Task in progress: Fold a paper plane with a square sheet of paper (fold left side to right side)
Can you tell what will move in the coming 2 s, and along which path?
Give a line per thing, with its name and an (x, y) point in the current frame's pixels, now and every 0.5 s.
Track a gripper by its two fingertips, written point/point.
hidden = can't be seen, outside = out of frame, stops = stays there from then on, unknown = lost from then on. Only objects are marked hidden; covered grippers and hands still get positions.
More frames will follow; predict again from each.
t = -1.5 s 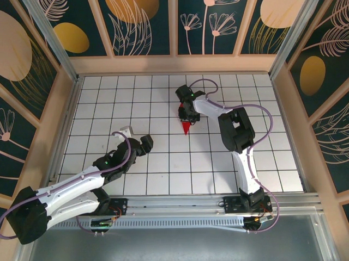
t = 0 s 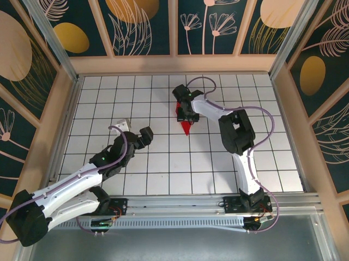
robot's left gripper: (130, 135)/(147, 129) (105, 127)/(123, 118) (86, 129)/(106, 121) (92, 126)/(111, 121) (94, 123)/(114, 120)
robot's right gripper: (182, 120)/(192, 120) (197, 112)/(211, 113) (238, 124)/(256, 129) (234, 119)/(253, 122) (236, 117)/(254, 120)

